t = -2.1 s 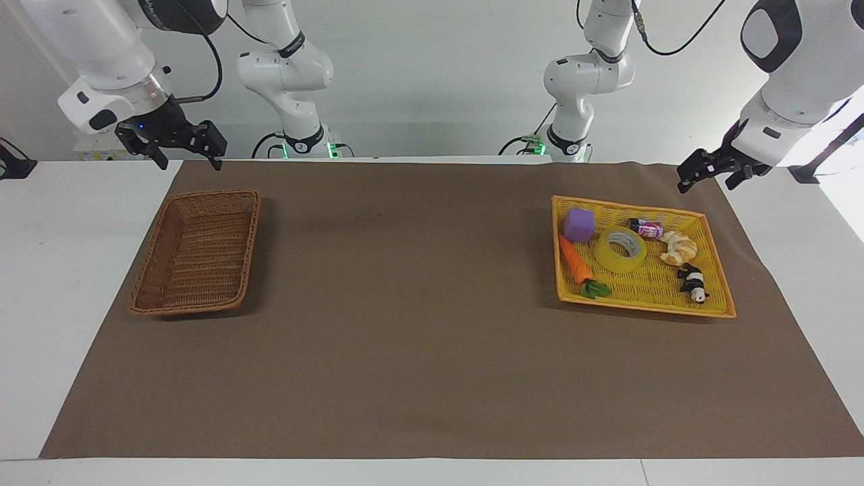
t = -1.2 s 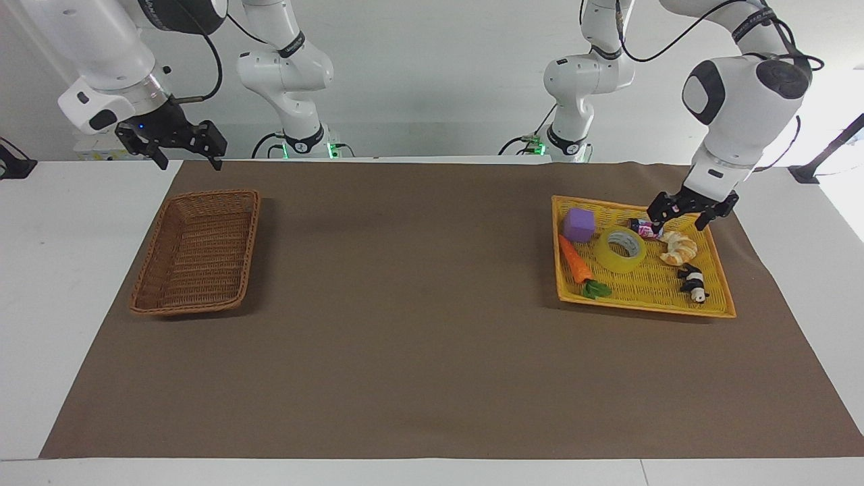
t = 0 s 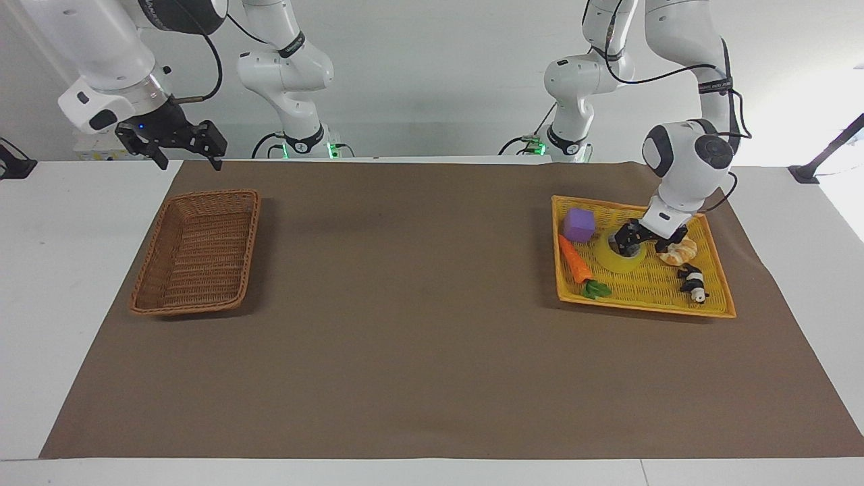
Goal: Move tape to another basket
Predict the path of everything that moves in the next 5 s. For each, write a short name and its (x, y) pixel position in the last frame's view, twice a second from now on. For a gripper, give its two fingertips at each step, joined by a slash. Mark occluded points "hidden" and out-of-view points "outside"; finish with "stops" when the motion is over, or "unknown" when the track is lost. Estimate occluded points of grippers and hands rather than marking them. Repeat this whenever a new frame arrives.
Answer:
yellow tape roll: (620, 248) (620, 250) (626, 248) (572, 235) (496, 218) (486, 209) stops
robot's left gripper: (623, 253)/(657, 251) (625, 258)/(642, 258) (644, 257)/(652, 257) (578, 248)/(586, 249) (503, 230)/(511, 232) (498, 222)/(507, 225) stops
robot's right gripper: (167, 166)/(217, 167) (167, 166)/(217, 167) (167, 166)/(217, 167) (168, 164)/(218, 165) (190, 172)/(235, 163) (286, 200)/(307, 174) (396, 210)/(420, 185) (429, 209)/(454, 186) (449, 211)/(474, 191) (453, 209)/(477, 190) (457, 207)/(480, 189)

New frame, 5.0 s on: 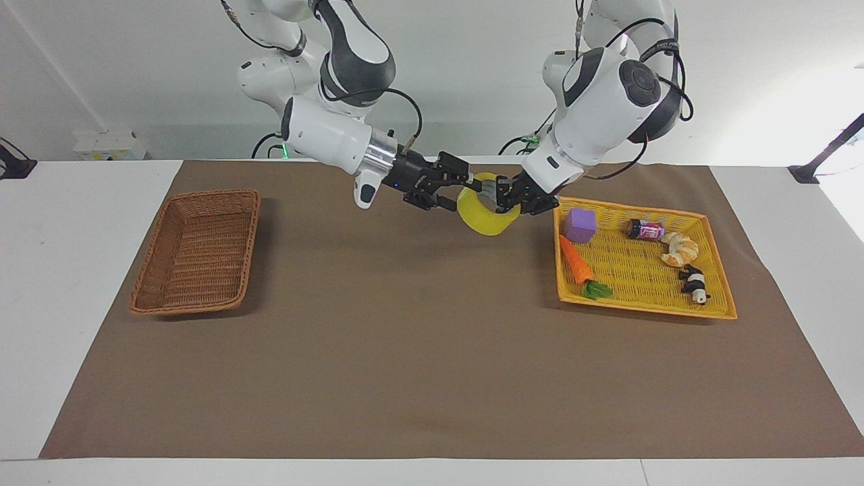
yellow tape roll: (487, 204) (488, 204) (489, 204) (487, 206) (481, 211) (470, 214) (364, 226) (242, 223) (209, 227) (207, 237) (195, 239)
robot's left gripper: (499, 217)/(507, 219) (499, 217)/(508, 219) (499, 217)/(508, 219) (499, 217)/(509, 219) (507, 192)/(546, 204) (603, 206)/(647, 211) (693, 211)/(741, 215) (707, 210)/(755, 214) (706, 210)/(754, 214) (704, 210)/(752, 214) (704, 200)/(753, 203)
robot's right gripper: (457, 207)/(480, 189) (462, 205)/(483, 189) (470, 203)/(484, 191) (469, 203)/(484, 192) (465, 207)/(480, 196) (461, 209)/(476, 198) (352, 230)/(363, 218) (207, 215)/(215, 204) (195, 229)/(202, 219) (192, 238)/(201, 228) (178, 240)/(196, 224)

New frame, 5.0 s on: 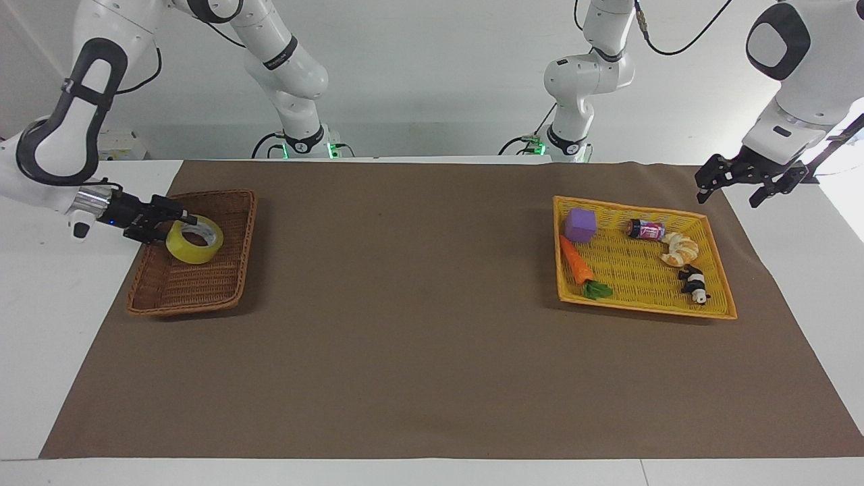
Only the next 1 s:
yellow tape roll: (194, 239) (184, 246) (180, 248)
robot's left gripper: (704, 200)/(753, 203) (685, 196)/(730, 198) (679, 197)/(723, 195)
robot's right gripper: (177, 240)/(196, 223) (151, 231)/(183, 210) (146, 198)/(189, 186)

